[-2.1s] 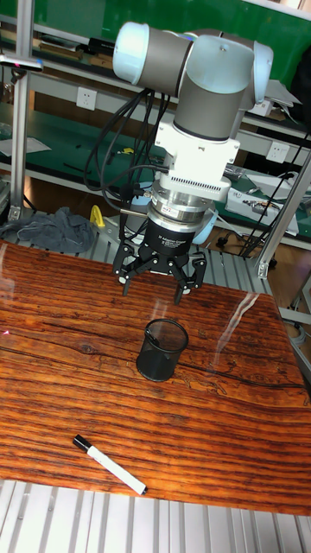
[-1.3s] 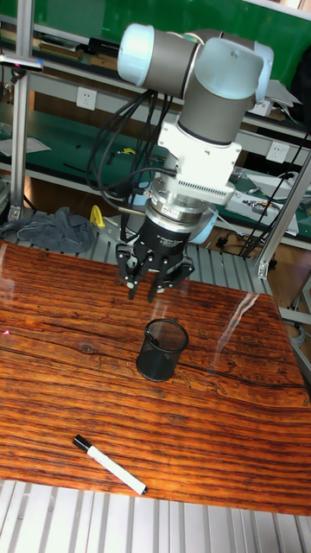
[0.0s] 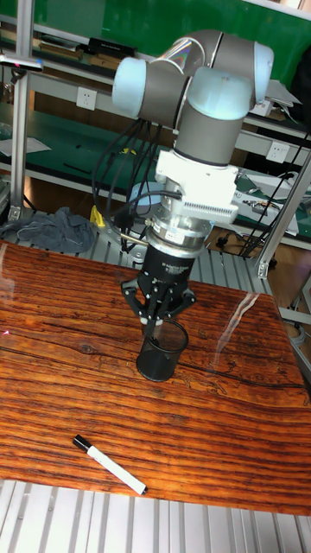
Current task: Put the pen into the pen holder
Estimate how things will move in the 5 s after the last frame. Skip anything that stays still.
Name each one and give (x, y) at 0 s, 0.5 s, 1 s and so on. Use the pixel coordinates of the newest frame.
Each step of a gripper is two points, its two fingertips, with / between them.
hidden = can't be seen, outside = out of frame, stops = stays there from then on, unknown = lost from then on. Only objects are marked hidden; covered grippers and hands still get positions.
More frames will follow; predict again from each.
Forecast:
black two-finger gripper: (146, 336)/(151, 337) (151, 341)/(155, 342) (155, 340)/(160, 341) (156, 343)/(161, 343) (157, 360)/(162, 360) (151, 387)/(155, 385) (145, 413)/(149, 410) (144, 408)/(148, 405) (140, 415)/(145, 410) (132, 439)/(139, 429) (133, 456)/(144, 443)

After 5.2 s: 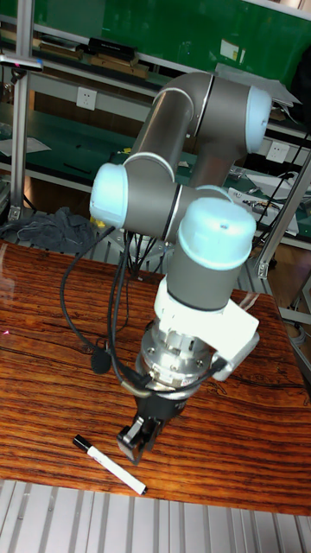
white marker pen with black cap: (110, 465) (110, 465) (110, 465) (110, 465) (110, 465) (110, 465) (110, 465) (110, 465) (119, 458) (127, 451) (143, 442)
black two-finger gripper: (133, 463)/(146, 449) (134, 476)/(148, 459) (131, 480)/(145, 463) (127, 477)/(141, 462) (127, 475)/(141, 460) (130, 483)/(144, 468) (132, 492)/(146, 478) (132, 499)/(142, 487) (140, 493)/(149, 483) (148, 488)/(156, 479) (162, 479)/(170, 472)

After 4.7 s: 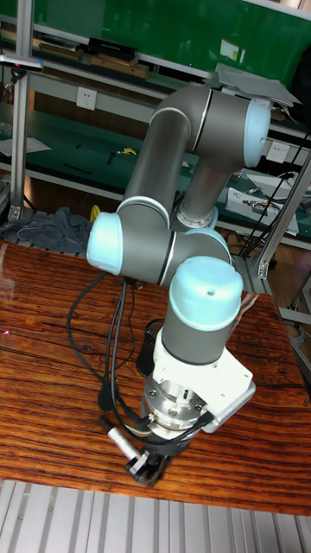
white marker pen with black cap: (129, 449) (153, 436) (143, 441) (129, 449) (118, 450) (117, 436) (120, 423) (123, 410) (127, 397) (135, 389) (142, 382)
black two-finger gripper: (150, 486)/(157, 479) (170, 475)/(179, 467) (160, 481)/(169, 474) (146, 491)/(155, 483) (134, 492)/(144, 484) (131, 477)/(140, 469) (134, 464)/(144, 457) (137, 451)/(147, 444) (139, 439)/(150, 432) (148, 431)/(159, 425) (157, 424)/(168, 418)

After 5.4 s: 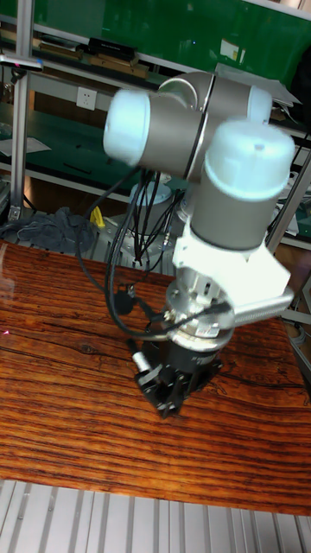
white marker pen with black cap: (149, 376) (178, 383) (208, 391) (204, 392) (200, 394) (194, 393) (188, 390) (182, 387) (185, 366) (191, 350) (197, 347)
black two-finger gripper: (164, 418)/(176, 412) (193, 425)/(207, 420) (223, 433)/(238, 428) (218, 434)/(234, 430) (213, 436)/(229, 432) (206, 435)/(222, 431) (199, 432)/(215, 429) (191, 430)/(207, 426) (194, 407)/(210, 404) (200, 389)/(215, 388) (206, 385)/(222, 384)

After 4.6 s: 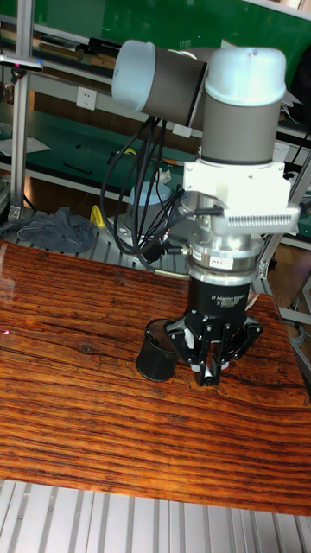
white marker pen with black cap: (192, 347) (199, 347) (195, 350) (190, 351) (185, 352) (184, 354) (182, 355) (185, 358) (185, 358) (180, 353) (175, 348)
black two-finger gripper: (201, 386)/(216, 385) (207, 385)/(223, 384) (202, 385)/(218, 385) (197, 385)/(212, 384) (192, 384)/(207, 384) (191, 383)/(206, 383) (190, 382)/(205, 382) (193, 382)/(208, 382) (194, 380)/(208, 381) (188, 376)/(202, 376) (183, 371)/(196, 372)

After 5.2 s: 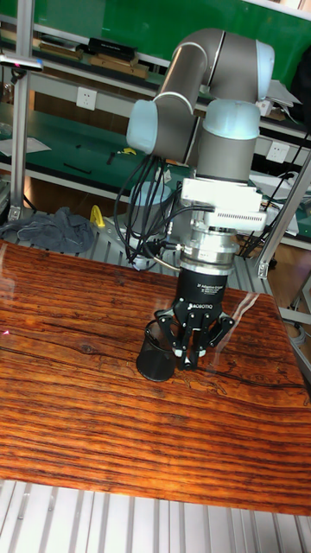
white marker pen with black cap: (173, 346) (177, 345) (181, 344) (187, 343) (193, 342) (195, 341) (186, 339) (179, 340) (175, 341) (173, 341) (171, 341)
black two-finger gripper: (180, 369)/(194, 370) (185, 367)/(199, 368) (189, 365)/(203, 366) (197, 362)/(211, 363) (204, 359)/(218, 360) (207, 357)/(221, 357) (198, 354)/(212, 354) (191, 353)/(204, 353) (185, 355)/(201, 353) (181, 356)/(200, 354) (177, 358)/(199, 355)

